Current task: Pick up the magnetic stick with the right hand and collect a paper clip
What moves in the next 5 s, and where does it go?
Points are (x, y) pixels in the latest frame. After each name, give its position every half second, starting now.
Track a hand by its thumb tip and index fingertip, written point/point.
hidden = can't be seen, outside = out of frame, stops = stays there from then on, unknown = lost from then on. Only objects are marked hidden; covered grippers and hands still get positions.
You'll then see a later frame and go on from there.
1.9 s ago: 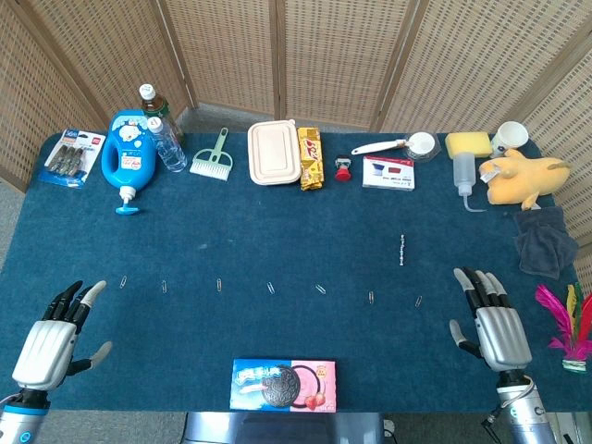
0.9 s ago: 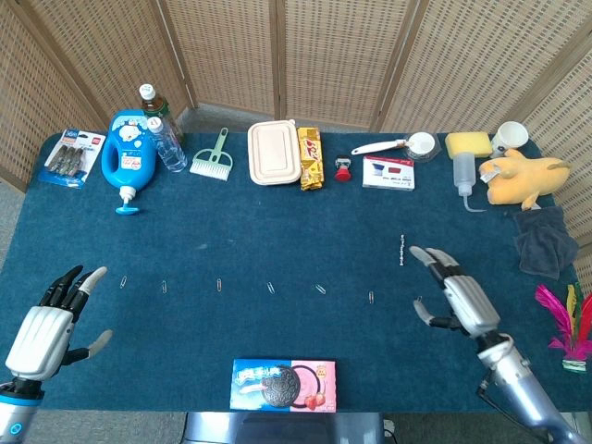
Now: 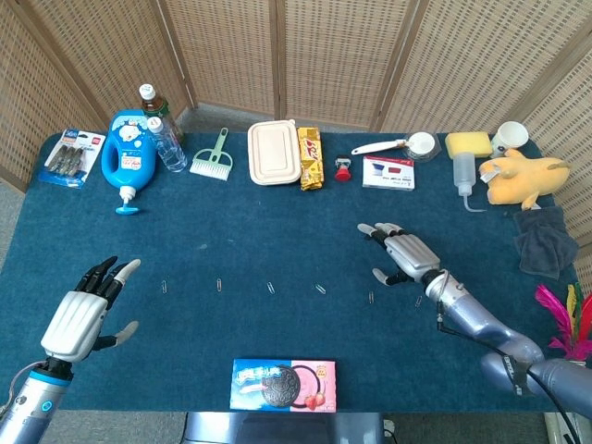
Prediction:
silver beaded magnetic stick: hidden (401, 250) (401, 250) (402, 251) (403, 251) (405, 252) (414, 258) (413, 254) (413, 254) (416, 258) (416, 264)
left robot hand: (137, 323)/(139, 261) (137, 324)/(139, 262) (138, 324)/(140, 262) (137, 324)/(138, 263) (135, 325)/(136, 263) (133, 325)/(134, 264) (135, 327)/(136, 265) (132, 328)/(132, 266) stops
right robot hand: (374, 270)/(359, 226) (385, 264)/(369, 223) (399, 263)/(387, 222) (401, 264)/(389, 224) (399, 264)/(387, 223) (403, 265)/(392, 224) (418, 270)/(413, 229) (422, 273)/(416, 231) (413, 268)/(407, 228) (416, 271)/(410, 231) (420, 278)/(415, 238)

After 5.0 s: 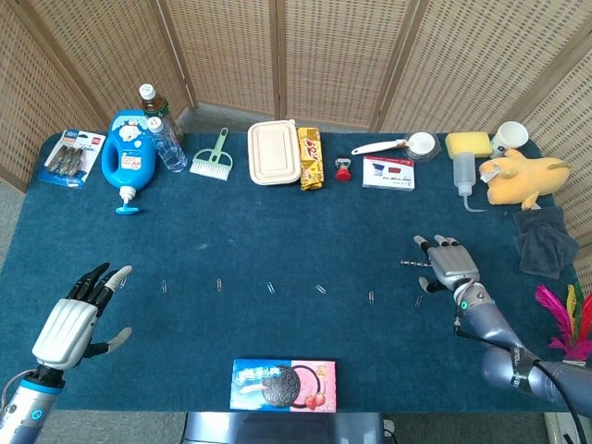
right robot hand: (420, 278)/(415, 238) (421, 261)/(411, 221) (435, 259)/(429, 235) (445, 260)/(439, 236) (445, 261)/(440, 239) (443, 262)/(439, 244) (440, 263)/(436, 243) (437, 265)/(433, 245) (433, 264)/(429, 245) (428, 264)/(425, 248) (424, 265)/(420, 250)

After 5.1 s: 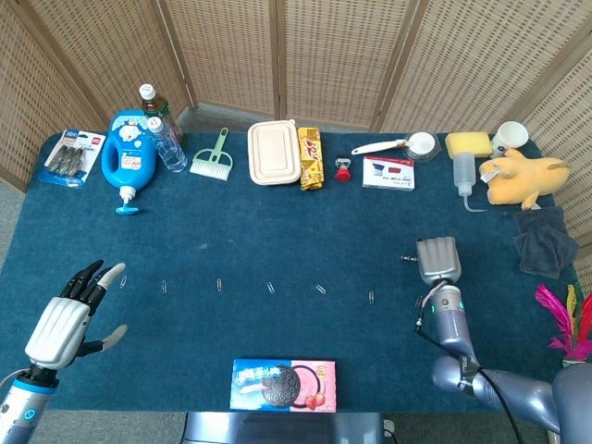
silver beaded magnetic stick: (417, 259) (417, 259) (417, 259) (417, 261) (414, 262) (405, 262) (383, 274) (377, 290) (381, 293) (387, 290) (389, 265)
small metal paper clip: (371, 297) (371, 297) (371, 297) (371, 297) (371, 297) (371, 297) (371, 297) (371, 297) (371, 297) (375, 297) (375, 270)
right robot hand: (423, 265)/(419, 251) (420, 264)/(417, 253) (419, 264)/(417, 254) (418, 265)/(417, 256) (416, 265)/(414, 257) (411, 265)/(407, 256) (393, 276)/(388, 265) (383, 290)/(376, 281) (385, 294)/(378, 285) (388, 292)/(382, 283) (396, 267)/(391, 258)

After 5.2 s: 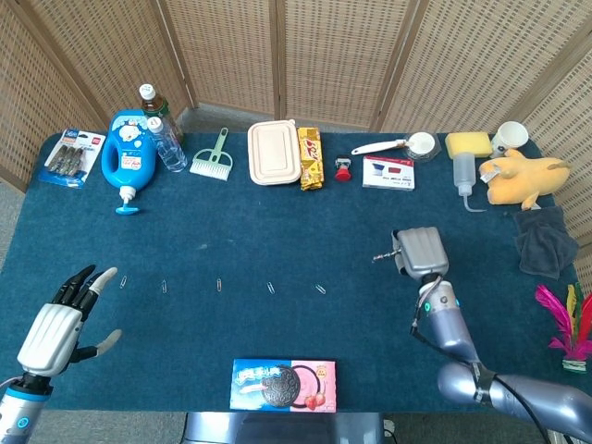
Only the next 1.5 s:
left robot hand: (120, 331)/(116, 269) (116, 331)/(111, 269) (113, 335)/(107, 273) (109, 341)/(103, 279)
right robot hand: (399, 256)/(395, 248) (402, 249)/(399, 226) (417, 257)/(413, 210) (438, 270)/(437, 220)

